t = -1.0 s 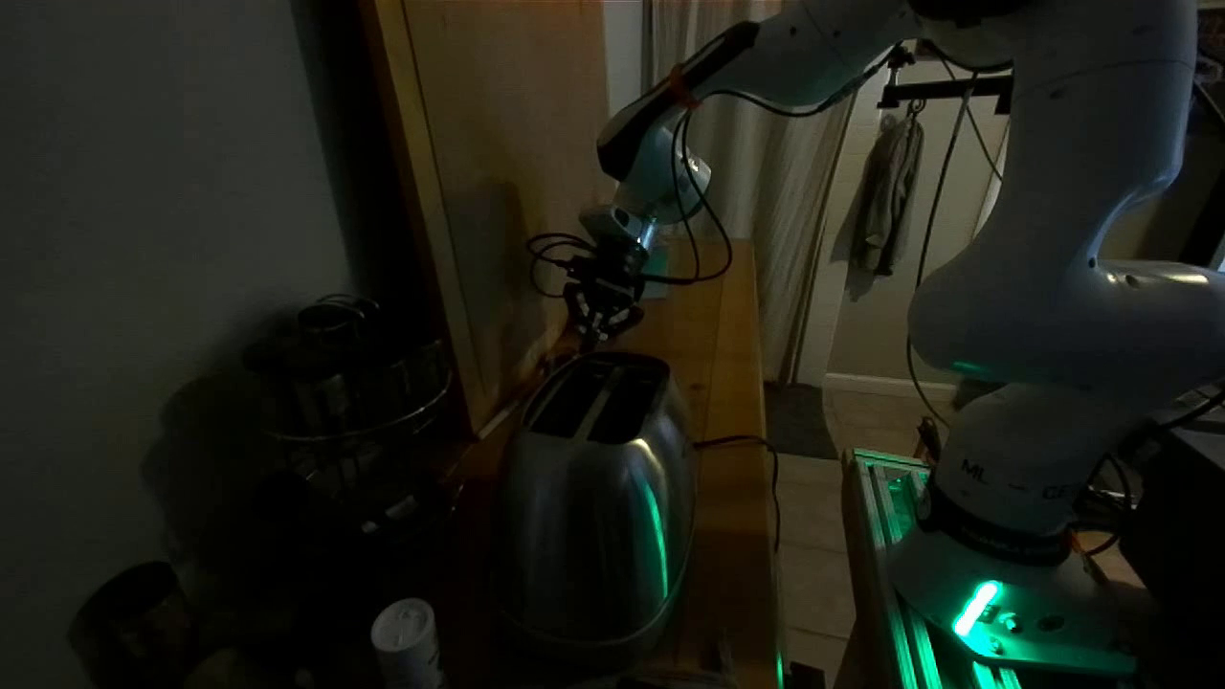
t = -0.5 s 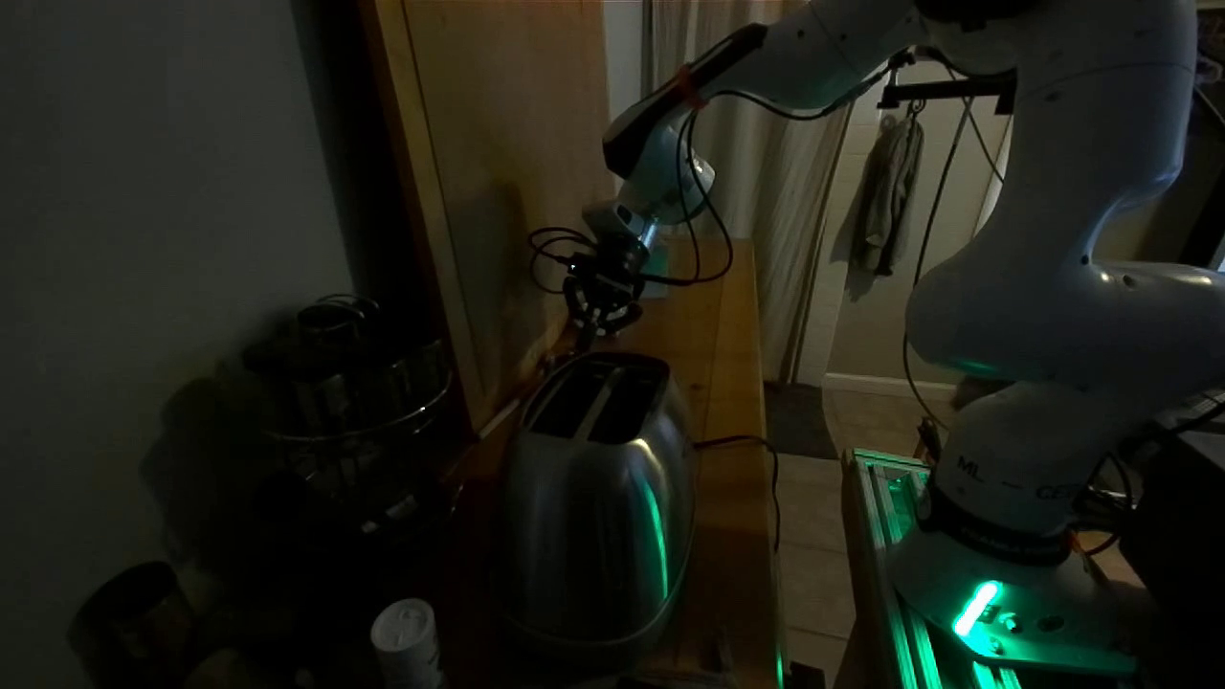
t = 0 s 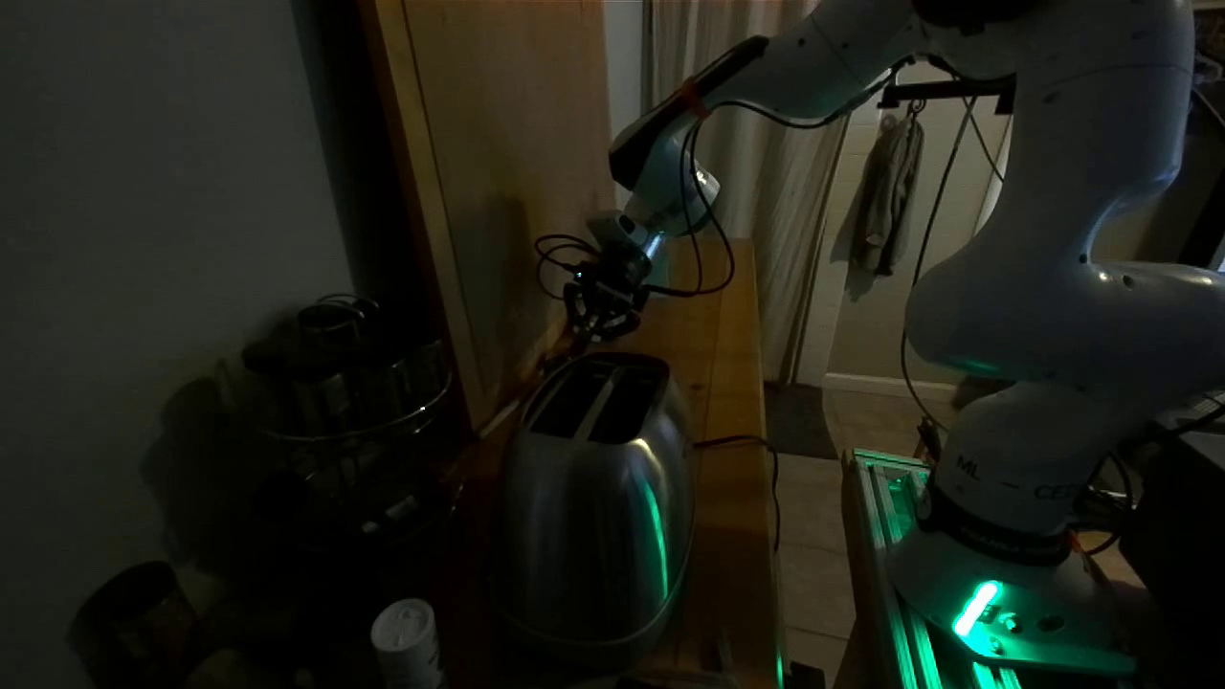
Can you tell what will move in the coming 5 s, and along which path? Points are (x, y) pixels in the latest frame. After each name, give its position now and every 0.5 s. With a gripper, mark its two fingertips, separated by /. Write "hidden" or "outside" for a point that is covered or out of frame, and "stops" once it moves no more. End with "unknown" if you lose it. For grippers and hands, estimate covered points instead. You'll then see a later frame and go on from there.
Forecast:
small shiny metal utensil: (576, 350) (571, 347) (572, 350) (576, 349) (581, 348) (585, 347) (597, 336) (608, 326) (631, 322) (649, 324) (660, 329)
gripper: (578, 356)/(582, 358) (571, 350)/(575, 352) (572, 352)/(576, 355) (577, 355)/(581, 357) (582, 358)/(586, 360) (583, 361)/(587, 363) (581, 331)/(584, 334) (602, 327)/(605, 329) (628, 324)/(631, 326) (649, 327)/(652, 328) (655, 329)/(658, 331)

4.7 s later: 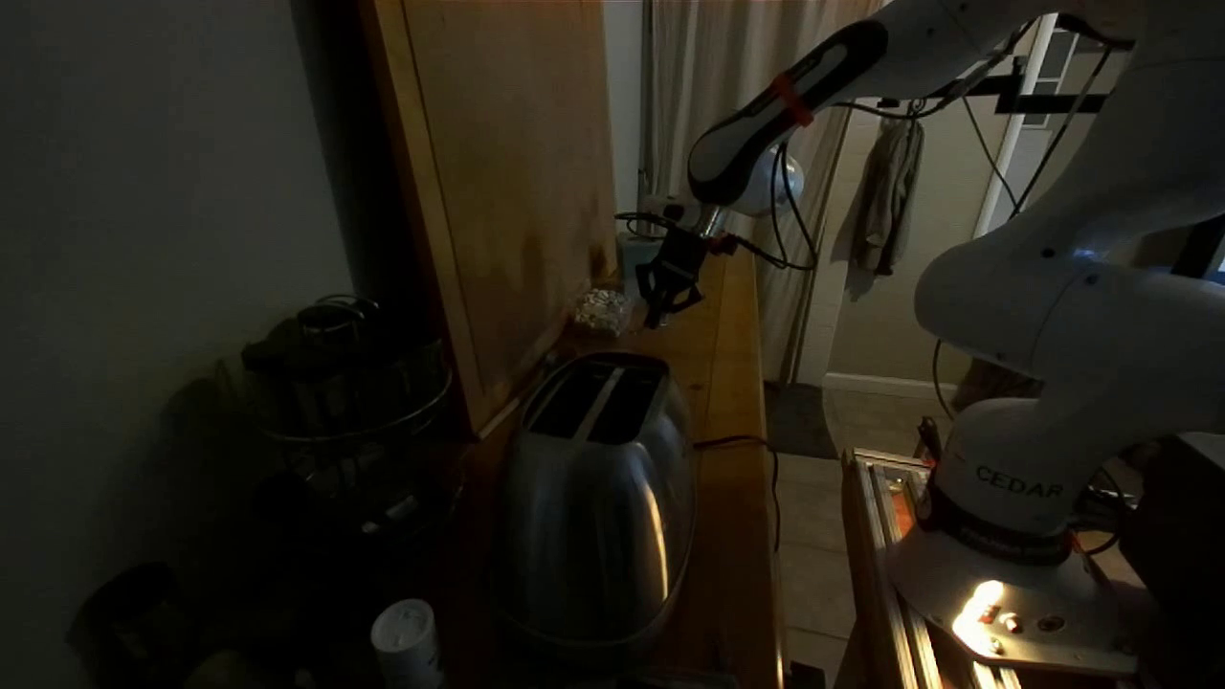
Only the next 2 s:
gripper: (649, 327)/(652, 328) (659, 331)/(662, 333) (668, 338)/(671, 340) (659, 342)/(676, 350) (644, 319)/(680, 337)

